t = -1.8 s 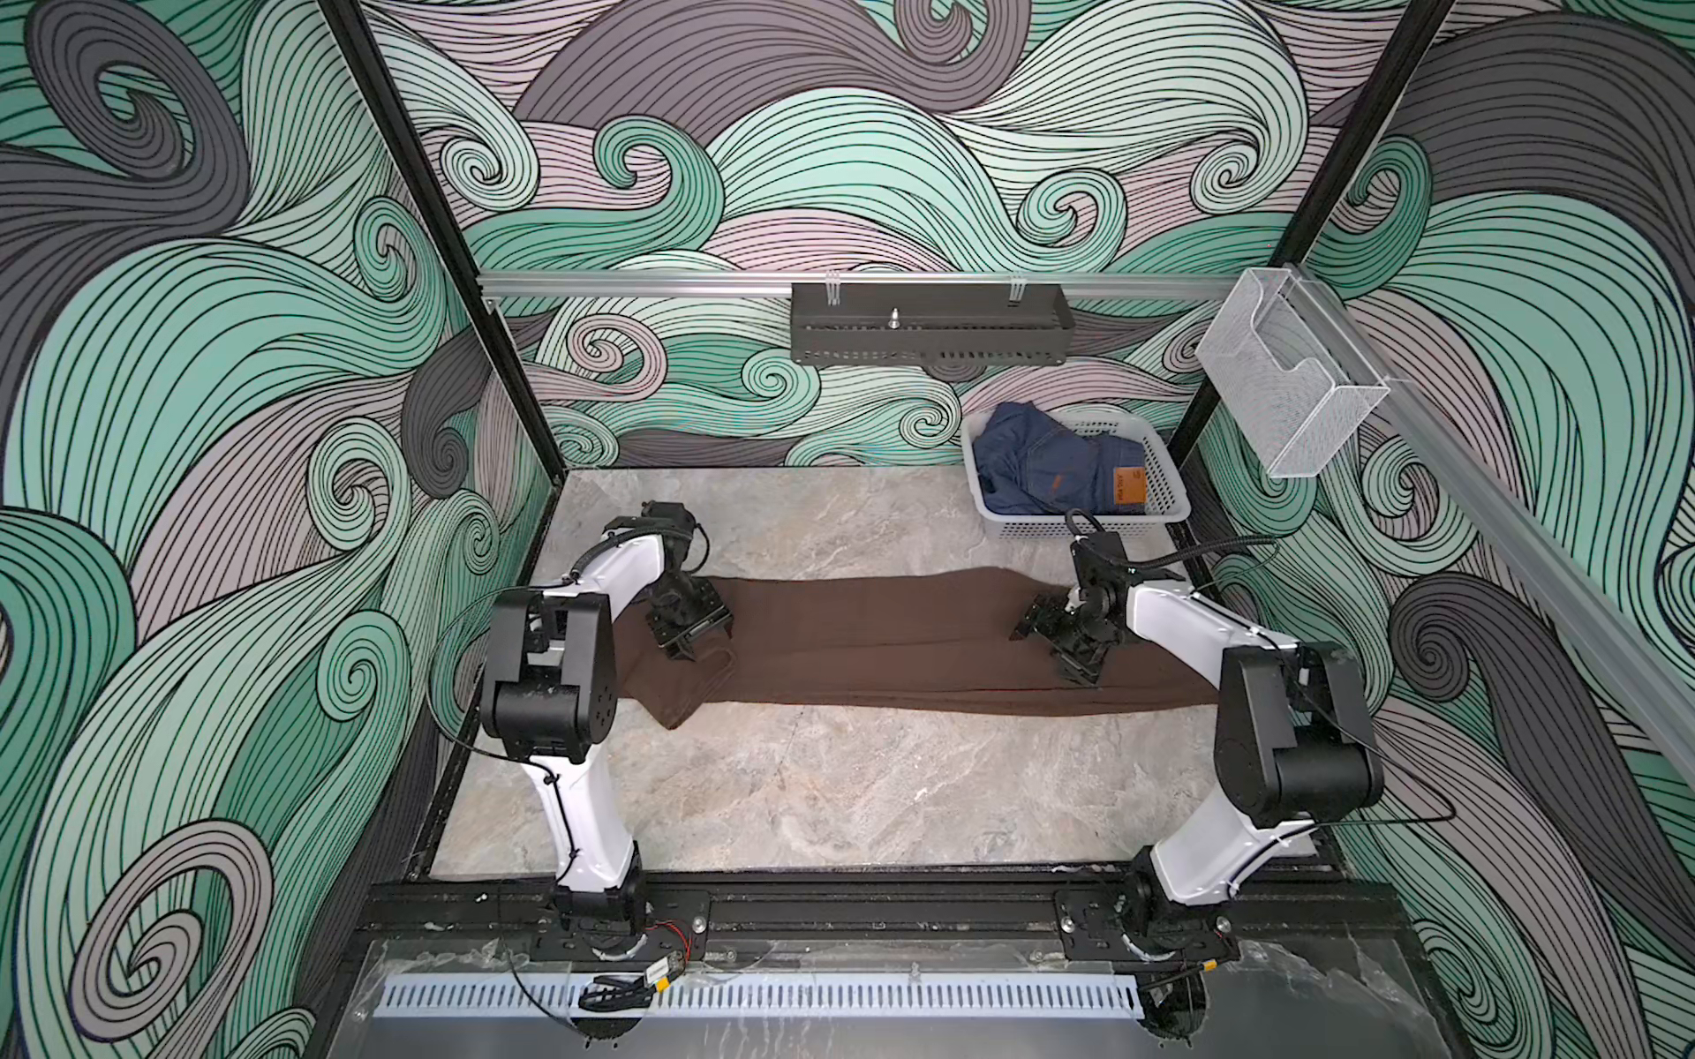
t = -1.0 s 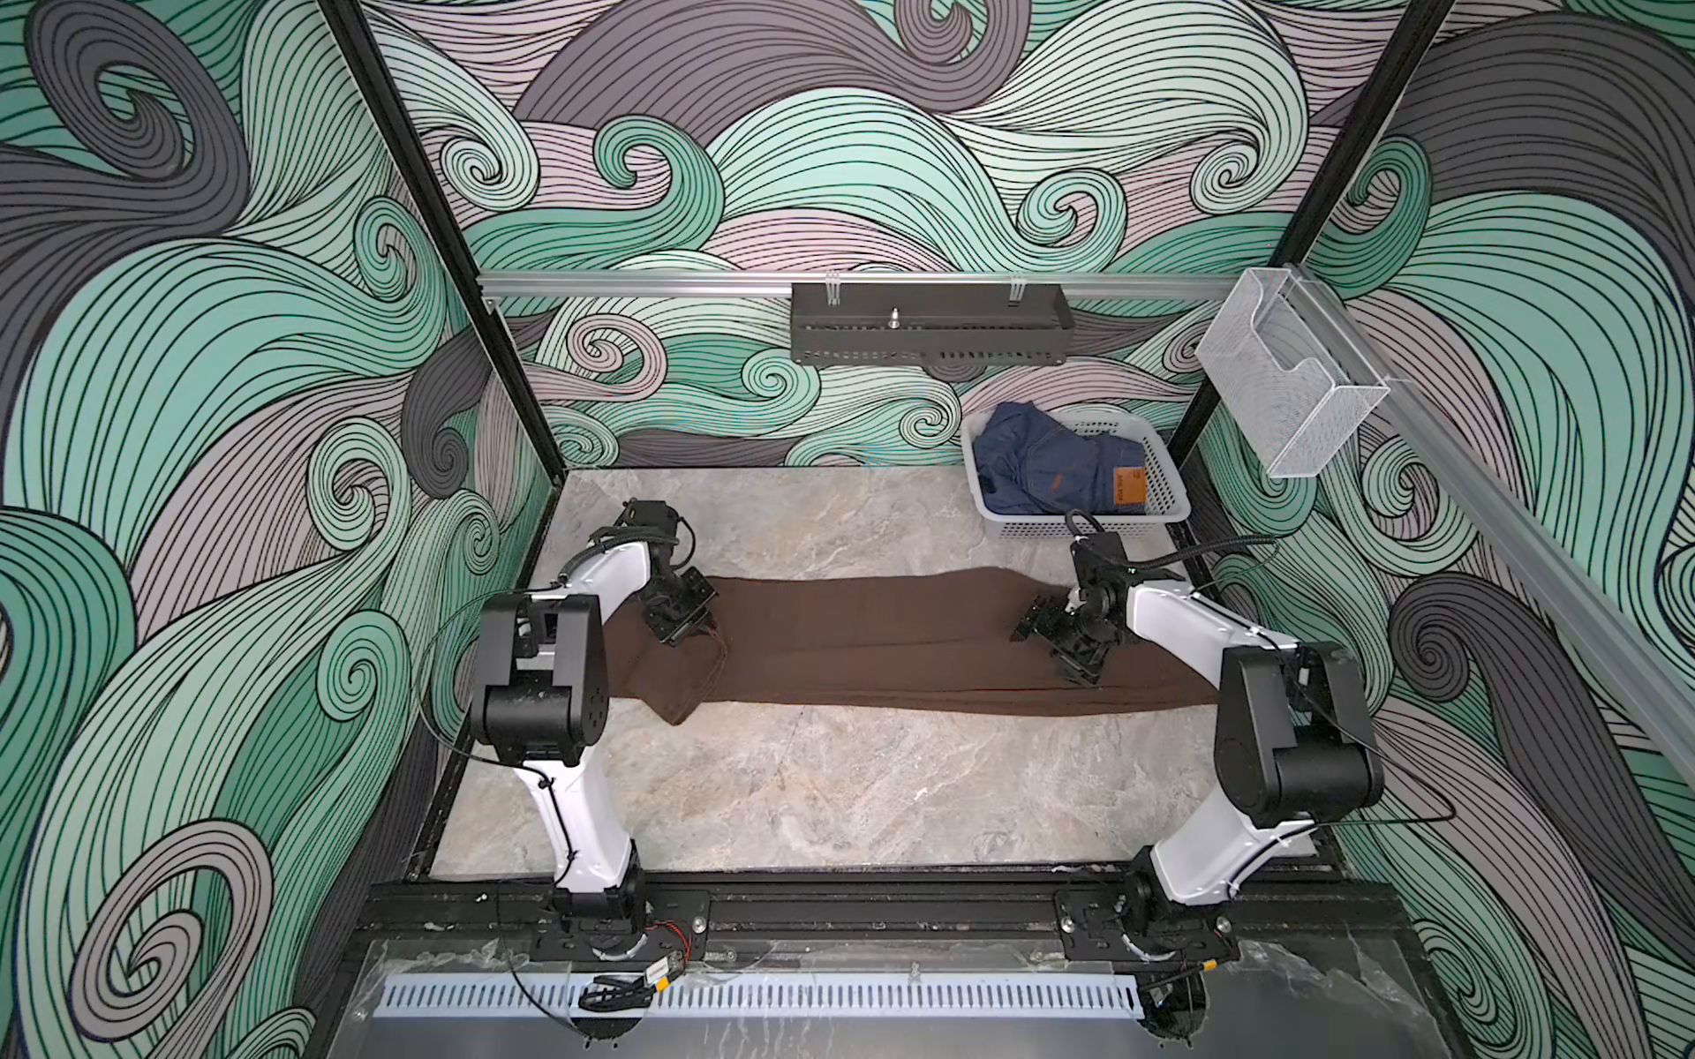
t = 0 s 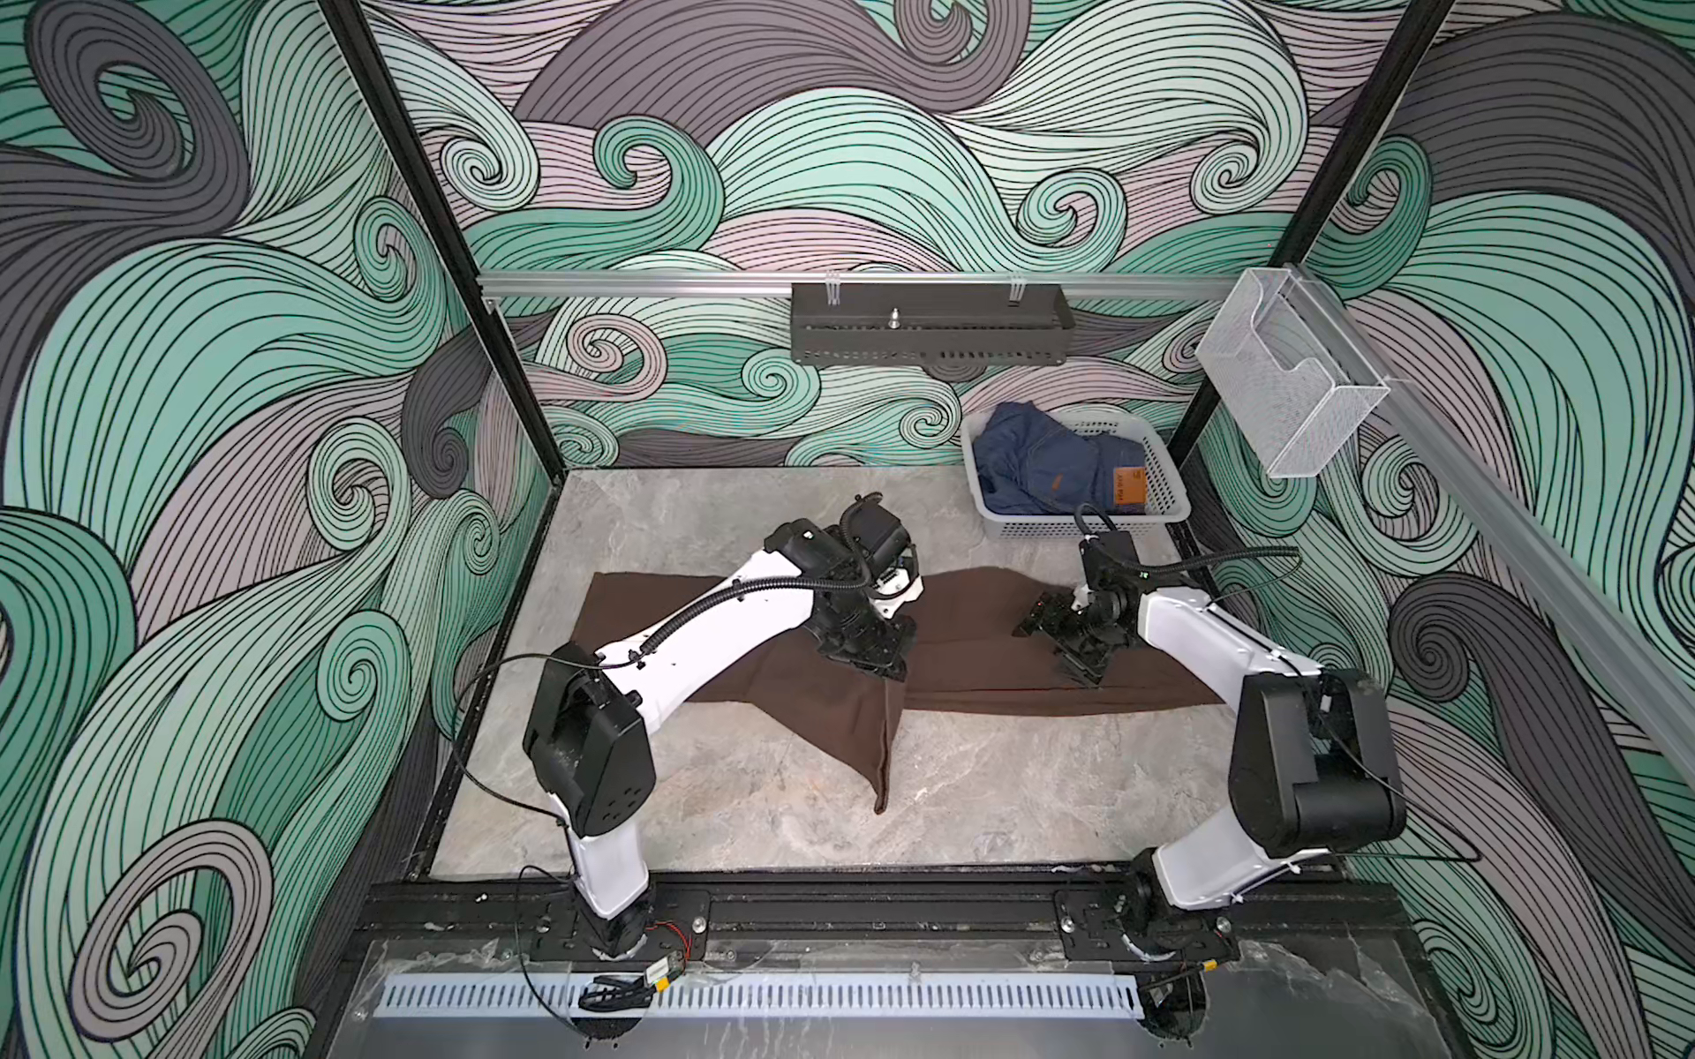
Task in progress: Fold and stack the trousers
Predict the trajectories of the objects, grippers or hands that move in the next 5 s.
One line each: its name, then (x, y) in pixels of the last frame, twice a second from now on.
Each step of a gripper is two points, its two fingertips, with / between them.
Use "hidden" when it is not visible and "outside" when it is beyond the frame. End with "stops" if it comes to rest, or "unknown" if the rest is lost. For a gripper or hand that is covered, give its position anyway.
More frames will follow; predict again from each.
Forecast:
left gripper: (887, 678)/(903, 672) (785, 628)/(800, 624) (684, 578)/(697, 575) (618, 558)/(632, 552) (597, 609)/(614, 584) (576, 660)/(597, 616) (571, 658)/(589, 620) (570, 644)/(585, 617) (569, 630)/(580, 614) (561, 630)/(567, 620) (550, 619)/(556, 611)
right gripper: (1014, 633)/(1062, 672) (1012, 634)/(1060, 672) (1010, 635)/(1058, 672) (1005, 636)/(1053, 673) (1000, 637)/(1048, 675) (994, 638)/(1042, 677) (993, 643)/(1041, 682) (993, 648)/(1041, 688) (993, 654)/(1041, 694) (999, 672)/(1035, 710) (1018, 659)/(1035, 679)

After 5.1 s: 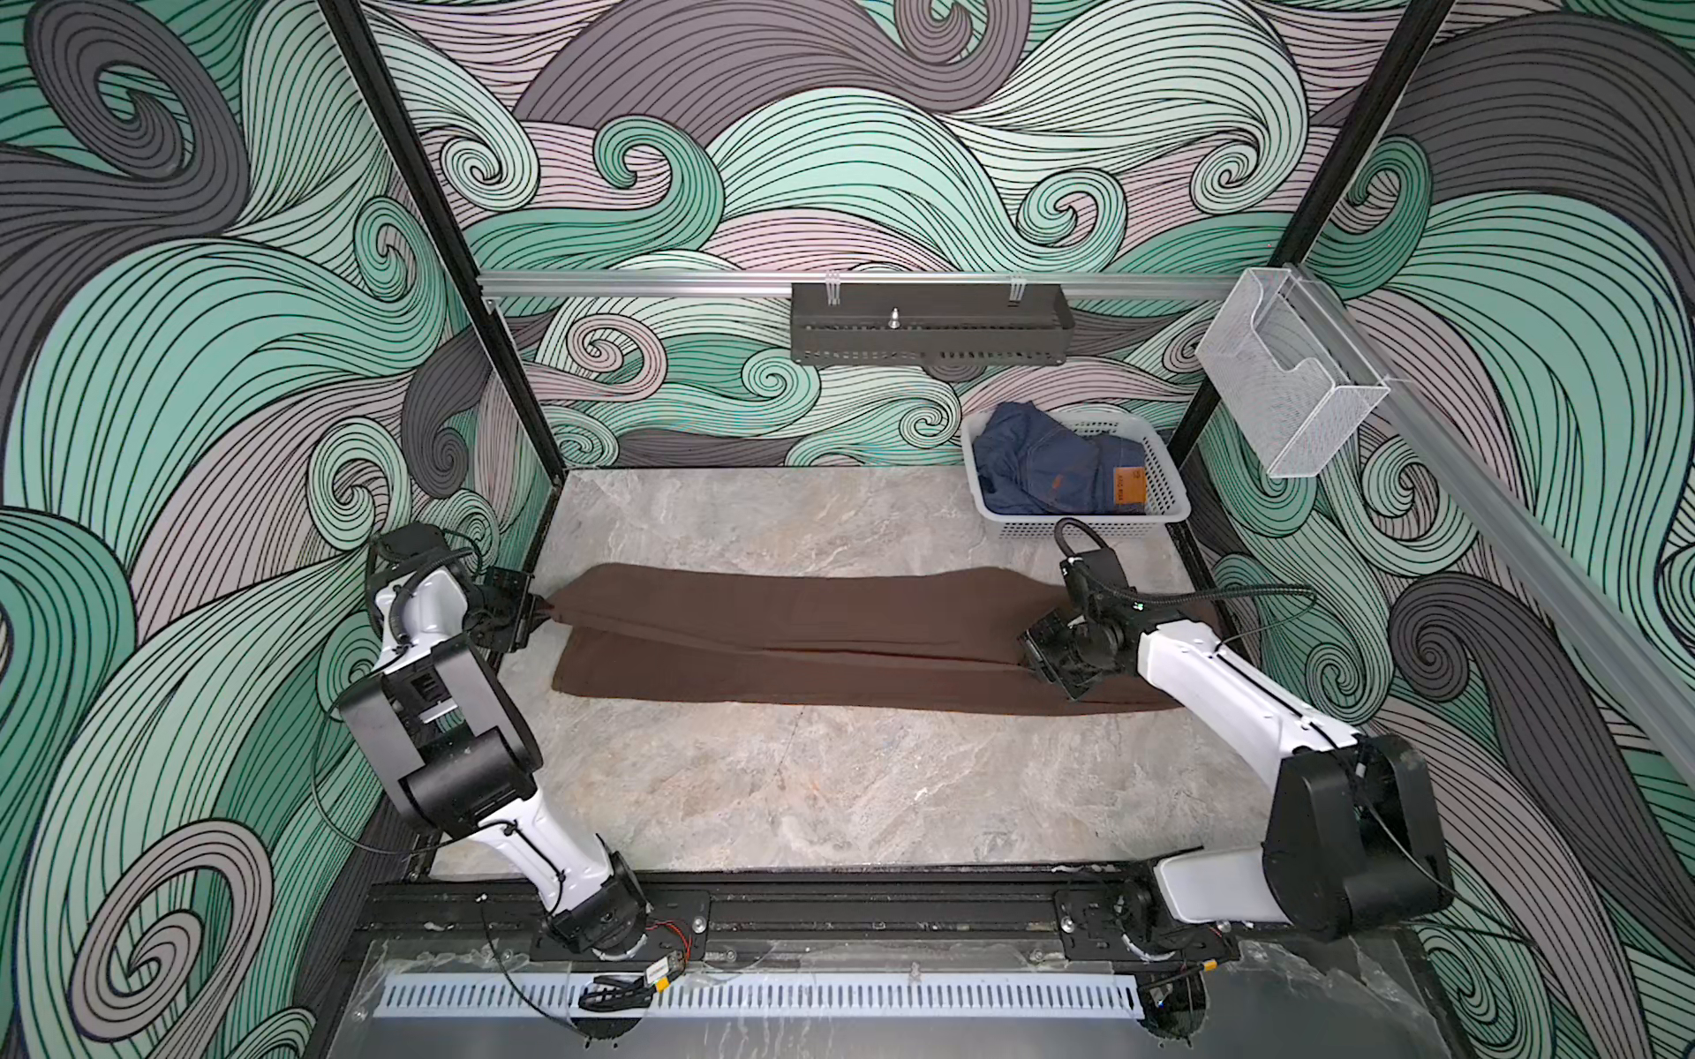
left gripper: (548, 617)/(554, 609) (548, 657)/(554, 646) (532, 659)/(547, 626) (532, 639)/(557, 596) (554, 627)/(585, 586) (577, 642)/(614, 606) (585, 645)/(624, 616) (598, 641)/(625, 624) (592, 634)/(610, 625) (573, 626)/(589, 620) (535, 610)/(551, 603)
right gripper: (1022, 657)/(1035, 672) (1014, 688)/(1035, 725) (1010, 658)/(1047, 698) (986, 638)/(1030, 671) (976, 638)/(1021, 665) (1001, 640)/(1044, 668) (1001, 645)/(1046, 671) (1001, 648)/(1046, 674) (991, 649)/(1037, 675) (975, 649)/(1023, 675) (921, 634)/(969, 656)

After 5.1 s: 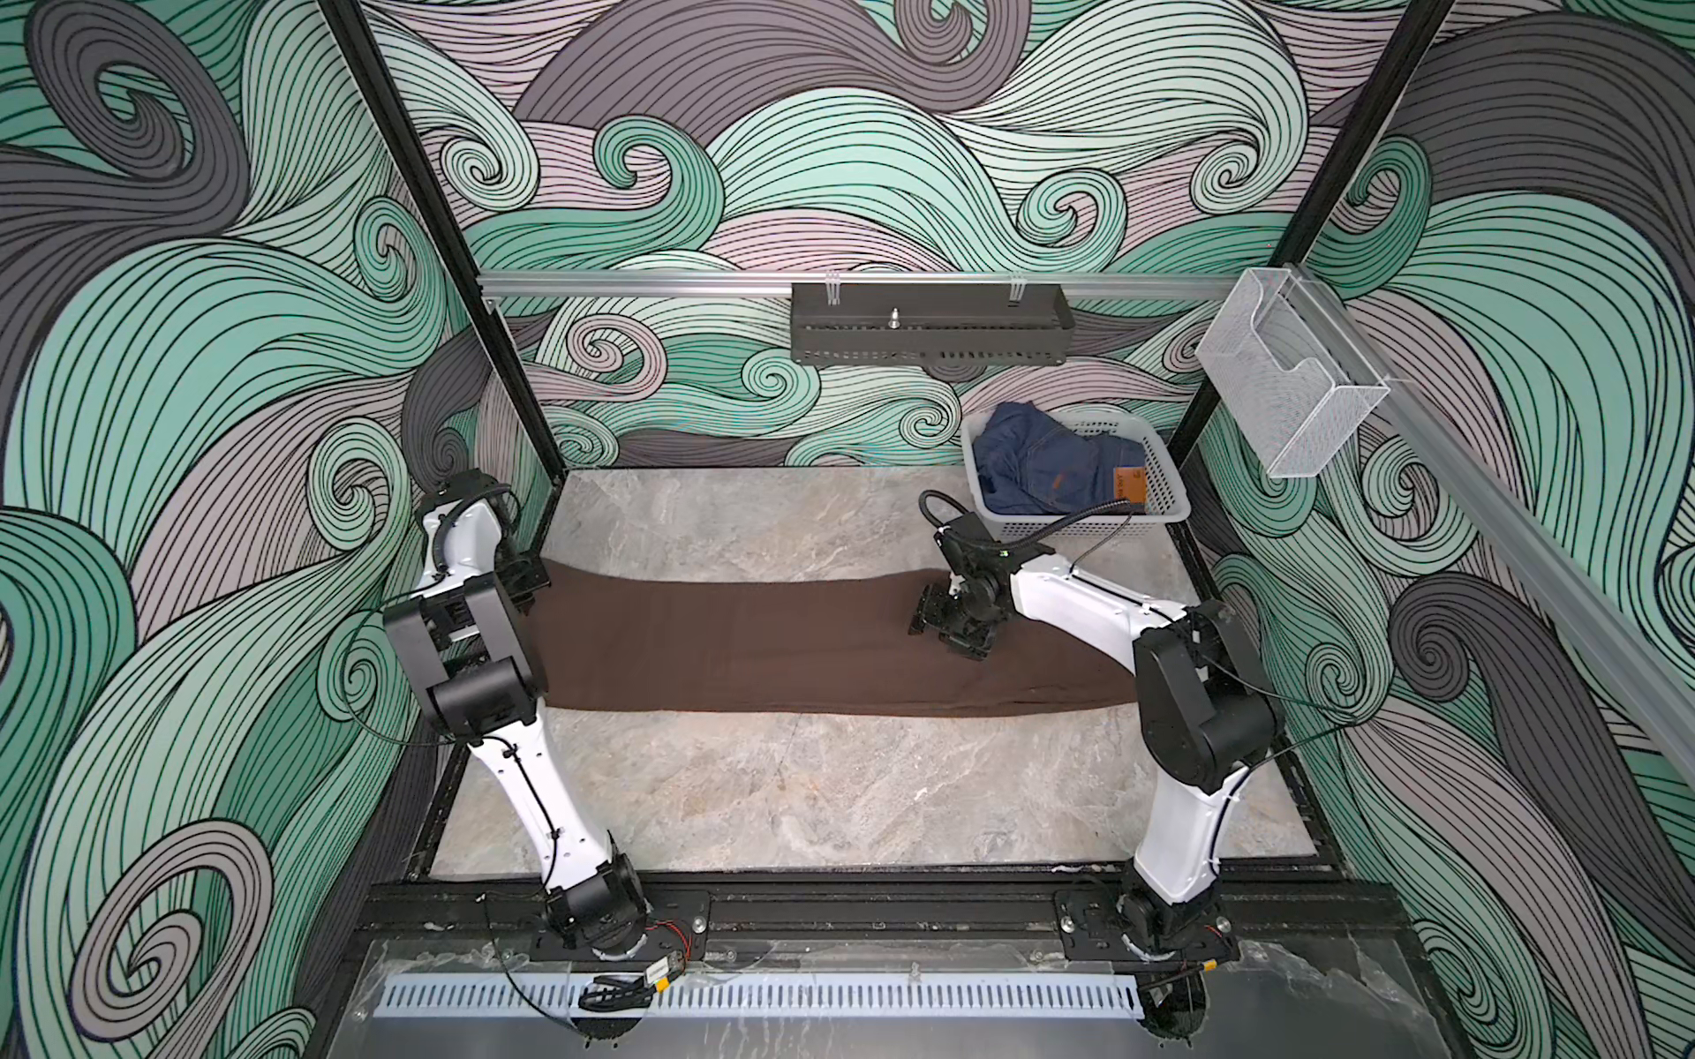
brown trousers: (858, 643) (864, 643) (884, 641) (911, 639) (923, 643) stops
left gripper: (527, 606)/(543, 598) (569, 602)/(585, 596) (652, 584)/(668, 579) (755, 565)/(771, 560) (813, 581)/(828, 576) (834, 590)/(850, 584) (852, 608)/(868, 603) (865, 612)/(891, 604) (804, 602)/(850, 581) (708, 604)/(754, 573) (692, 637)/(726, 607)
right gripper: (908, 630)/(956, 651) (937, 626)/(984, 649) (971, 629)/(1019, 655) (1003, 636)/(1051, 665) (1012, 638)/(1060, 667) (1015, 638)/(1063, 667) (1017, 639)/(1065, 668) (1017, 641)/(1065, 670) (1000, 638)/(1048, 667) (982, 632)/(1029, 661) (1000, 630)/(1046, 660)

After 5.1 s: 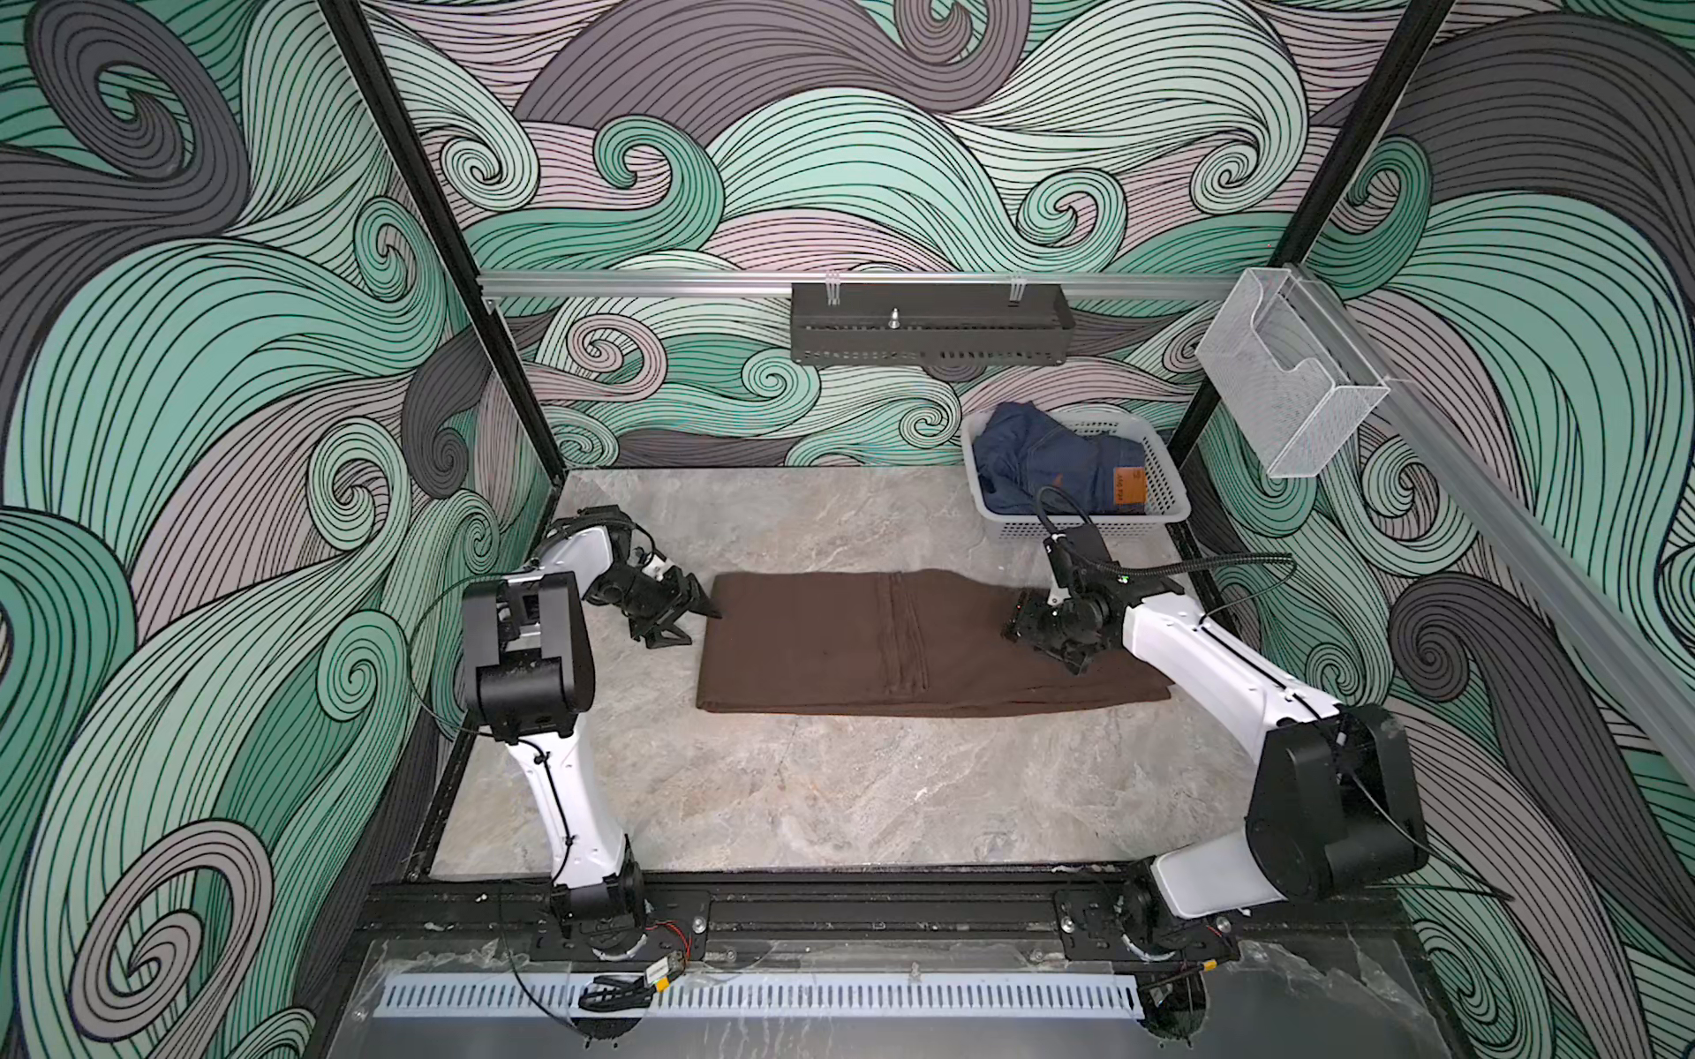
brown trousers: (927, 643) (927, 643) (927, 643) (927, 643) (927, 643) (908, 644) (818, 646) (783, 648) stops
left gripper: (689, 643)/(720, 614) (682, 649)/(709, 624) (689, 650)/(715, 629) (703, 650)/(731, 632) (711, 647)/(731, 636) (698, 644)/(709, 639) (604, 643)/(614, 638) (571, 637)/(581, 631) (564, 635)/(575, 630) (577, 623)/(590, 615) (622, 609)/(636, 601)
right gripper: (1004, 630)/(1049, 659) (1013, 636)/(1059, 665) (1011, 638)/(1058, 665) (1009, 638)/(1057, 665) (1009, 638)/(1057, 665) (1011, 638)/(1058, 666) (1017, 638)/(1065, 670) (995, 627)/(1038, 659) (978, 633)/(1018, 663) (972, 633)/(993, 648) (965, 634)/(980, 643)

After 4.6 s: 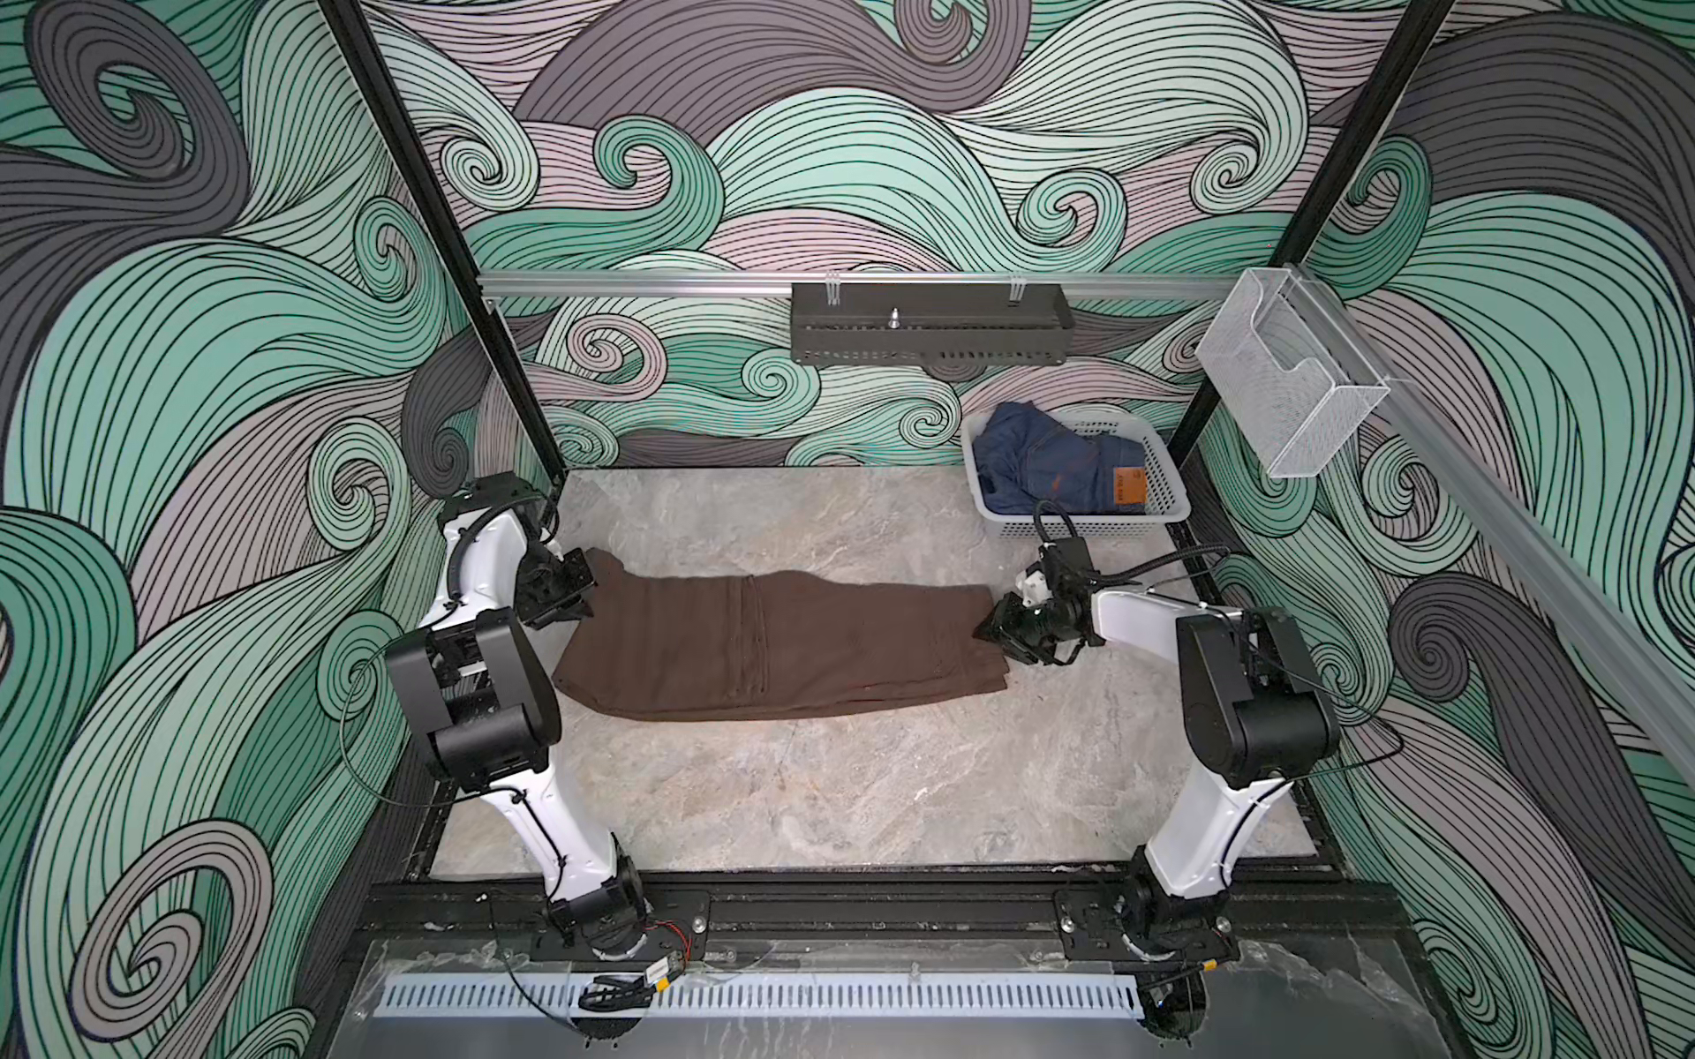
brown trousers: (776, 643) (789, 640) (803, 637) (814, 635) (824, 638) stops
left gripper: (580, 620)/(593, 612) (633, 606)/(646, 598) (686, 593)/(699, 585) (755, 592)/(770, 584) (828, 602)/(844, 596) (878, 610)/(894, 605) (890, 617)/(906, 612) (906, 612)/(922, 606) (915, 618)/(930, 613) (874, 594)/(902, 581) (815, 581)/(855, 559)
right gripper: (972, 633)/(988, 643) (963, 634)/(978, 643) (954, 635)/(968, 643) (947, 637)/(960, 645) (939, 638)/(952, 646) (929, 640)/(942, 648) (922, 641)/(935, 649) (922, 641)/(935, 649) (928, 638)/(942, 651) (935, 616)/(957, 633) (932, 595)/(963, 615)

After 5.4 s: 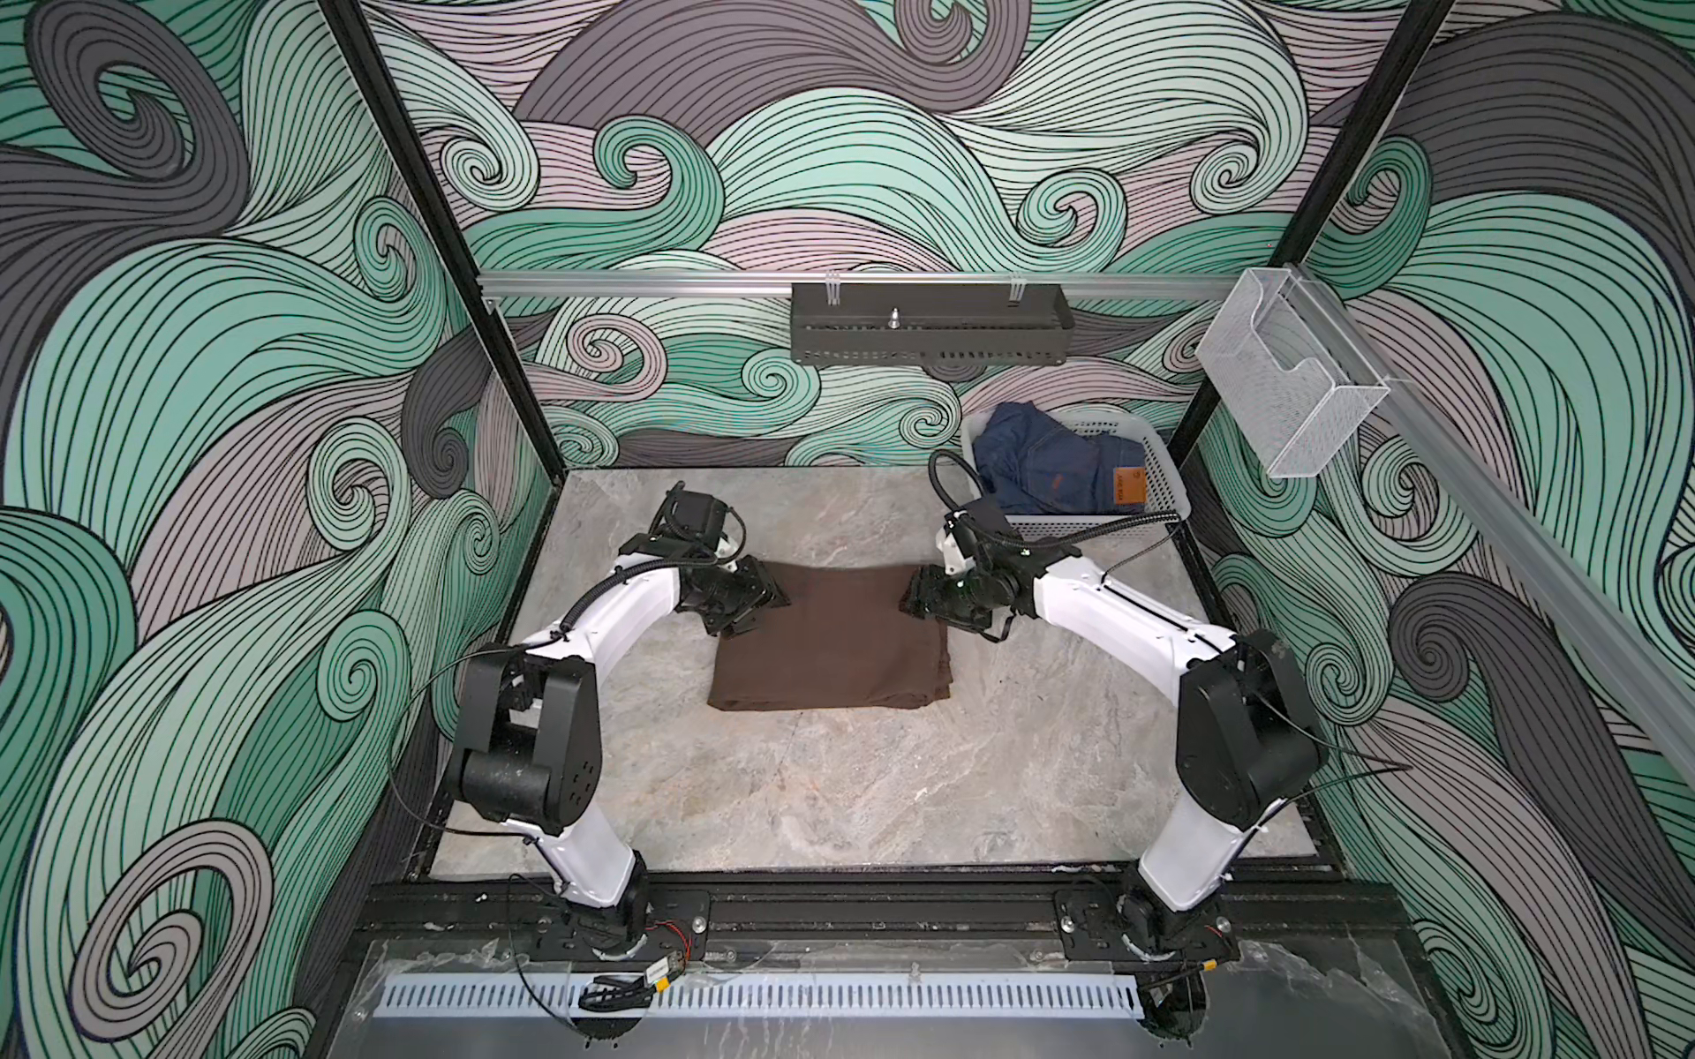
brown trousers: (832, 635) (832, 635) (830, 637) (829, 638) (829, 638) (829, 638) (829, 638) (829, 633) (770, 611) (722, 573) (689, 545)
left gripper: (747, 630)/(789, 601) (736, 660)/(772, 633) (728, 666)/(764, 638) (730, 679)/(764, 650) (736, 689)/(767, 662) (783, 635)/(808, 617) (769, 662)/(850, 657) (780, 668)/(868, 665) (710, 633)/(790, 630) (675, 596)/(738, 595) (652, 569)/(702, 569)
right gripper: (898, 604)/(930, 617) (913, 590)/(937, 604) (921, 576)/(945, 592) (918, 631)/(943, 647) (926, 674)/(948, 688) (944, 633)/(966, 652) (957, 667)/(984, 711) (959, 678)/(988, 728) (956, 673)/(983, 726) (946, 667)/(974, 718) (938, 662)/(967, 712)

